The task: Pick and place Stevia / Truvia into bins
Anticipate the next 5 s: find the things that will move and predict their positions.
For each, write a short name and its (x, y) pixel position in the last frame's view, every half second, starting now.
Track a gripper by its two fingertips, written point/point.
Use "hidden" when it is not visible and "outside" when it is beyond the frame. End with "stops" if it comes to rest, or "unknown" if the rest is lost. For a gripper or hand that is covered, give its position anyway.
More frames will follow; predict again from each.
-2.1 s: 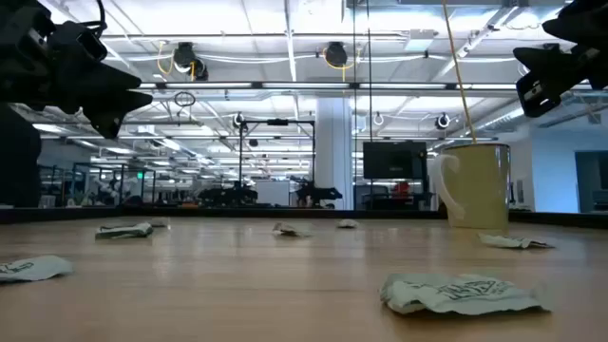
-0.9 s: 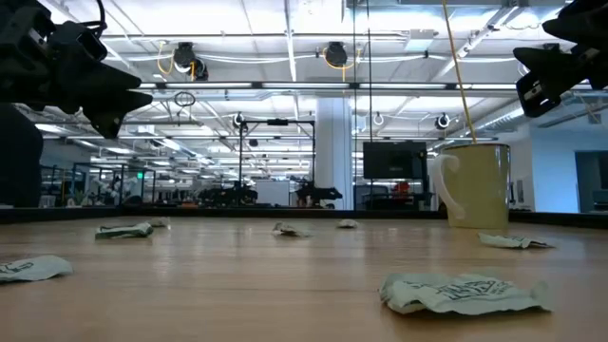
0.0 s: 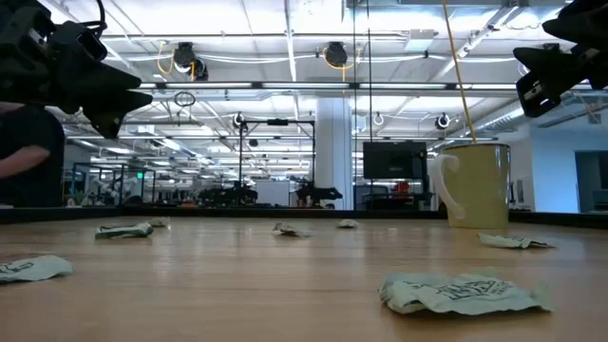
small pale sweetener packet: (158, 223) (158, 223) (158, 223) (158, 223) (158, 223) (162, 222) (149, 150) hidden hidden hidden hidden
robot's left gripper: (152, 98)/(140, 82) (152, 98)/(140, 82) (160, 106)/(157, 89) (161, 129)/(162, 115) (150, 205)/(154, 202) (150, 232)/(153, 232) (176, 168)/(176, 168) outside outside outside outside
robot's right gripper: (543, 57)/(517, 79) (543, 57)/(517, 79) (538, 55)/(514, 76) (514, 64)/(497, 83) (472, 111)/(467, 122) (466, 118)/(463, 128) (467, 128)/(465, 138) (487, 136)/(477, 149) (482, 121)/(472, 135) (482, 122)/(473, 136) (472, 137)/(464, 148)

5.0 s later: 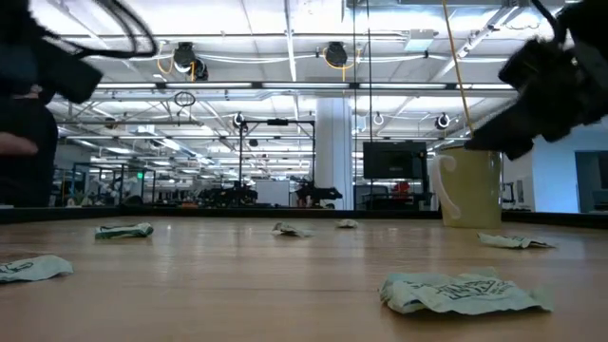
green and white sweetener packet: (124, 231) (124, 231) (124, 231) (112, 233) (105, 232) stops
robot's left gripper: outside (168, 67)/(175, 57) (153, 193)/(154, 194) (129, 227)/(129, 231) (123, 211)/(122, 211) (74, 74)/(74, 74) (105, 184)/(106, 184) (98, 198)/(100, 199) (63, 221)/(67, 224) (73, 221)/(76, 223) (84, 226)/(87, 228)
robot's right gripper: (472, 137)/(464, 148) (415, 155)/(411, 160) (458, 178)/(440, 183) (455, 177)/(439, 182) (456, 177)/(439, 183) (460, 183)/(443, 188) (458, 182)/(440, 186) (453, 183)/(437, 187) stops

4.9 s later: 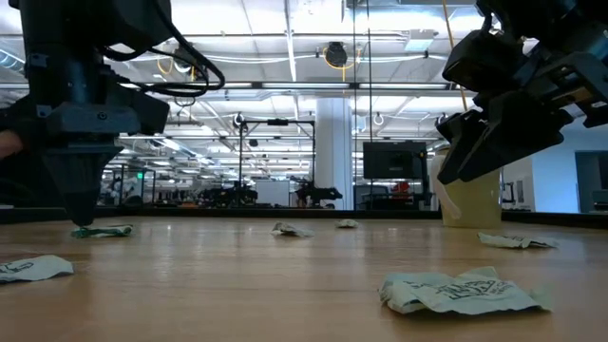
pale green sweetener packet: (516, 242) (516, 242) (516, 242) (516, 242) (516, 242) (512, 241) (472, 212) (385, 144) (356, 111) (360, 128) (357, 129)
robot's left gripper: (80, 222)/(84, 224) (78, 231)/(78, 231) outside outside outside (128, 82)/(135, 74) (187, 88)/(194, 83) (253, 64)/(261, 54) (328, 97)/(332, 101) (346, 103)/(350, 108) (345, 103)/(350, 107)
robot's right gripper: (453, 183)/(437, 187) (453, 184)/(437, 187) (454, 184)/(438, 187) (456, 183)/(439, 187) (454, 181)/(436, 183) (513, 206)/(483, 209) (497, 254)/(478, 251) (371, 148)/(369, 149) (343, 114)/(342, 116) (343, 126)/(341, 128) (340, 121)/(338, 124)

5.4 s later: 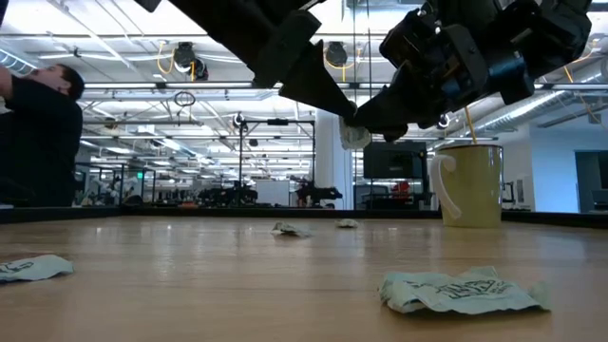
pale green sweetener packet: (354, 129) (196, 87) hidden hidden hidden hidden hidden hidden hidden hidden hidden
pale green sweetener packet: (347, 224) (347, 224) (347, 224) (347, 224) (347, 224) (347, 224) (347, 224) (347, 224) (345, 213) (335, 167) (327, 153)
robot's left gripper: (351, 111)/(351, 111) (200, 67)/(200, 67) outside outside outside outside (157, 104)/(164, 104) (193, 106)/(200, 104) (200, 102)/(208, 100) (257, 87)/(260, 85) (318, 108)/(320, 108)
robot's right gripper: (343, 125)/(340, 130) (358, 150)/(351, 158) (360, 153)/(352, 160) (360, 154)/(352, 161) (363, 159)/(355, 166) (355, 172)/(352, 175) (346, 213)/(345, 209) (346, 237)/(347, 229) (350, 233)/(350, 233) (340, 151)/(340, 151) (343, 125)/(343, 125)

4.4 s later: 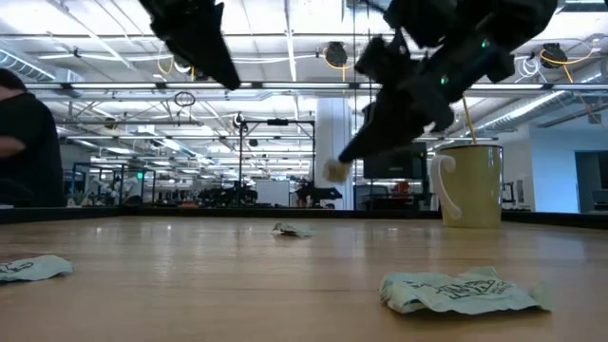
pale green sweetener packet: (336, 170) (329, 156) (321, 142) (313, 128) hidden hidden hidden hidden hidden hidden hidden
robot's left gripper: (238, 89)/(241, 87) (316, 100)/(319, 99) (326, 126)/(329, 128) (317, 131)/(317, 131) (92, 110)/(92, 110) outside outside (206, 89)/(210, 86) (235, 93)/(239, 90) (235, 93)/(239, 91) (251, 85)/(257, 79)
robot's right gripper: (338, 167)/(338, 167) (344, 125)/(344, 125) (335, 110)/(335, 110) (333, 124)/(330, 127) (373, 173)/(363, 174) (364, 166)/(356, 167) (395, 160)/(377, 162) outside outside outside (581, 203)/(581, 203)

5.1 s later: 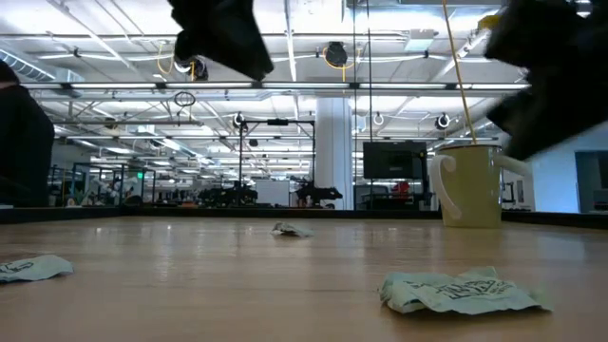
pale green sweetener packet: (511, 165) (362, 90) (337, 105) (312, 105) (225, 111) hidden hidden hidden hidden hidden hidden
pale green sweetener packet: (292, 230) (292, 230) (292, 230) (292, 230) (292, 230) (292, 230) (292, 230) (292, 230) (290, 230) (292, 219) (305, 168)
robot's left gripper: (264, 78)/(272, 70) (299, 70)/(307, 61) (328, 98)/(337, 92) (335, 104)/(337, 103) (260, 123)/(260, 123) outside outside (23, 104)/(35, 105) (144, 74)/(150, 72) (180, 61)/(183, 59) (237, 87)/(238, 87)
robot's right gripper: (505, 172)/(504, 172) (365, 96)/(365, 96) (339, 103)/(339, 103) (339, 104)/(339, 104) (358, 145)/(357, 143) (365, 156)/(363, 154) (365, 149)/(360, 150) (336, 164)/(332, 166) (302, 241)/(301, 237) (301, 231)/(301, 231) (313, 162)/(313, 162)

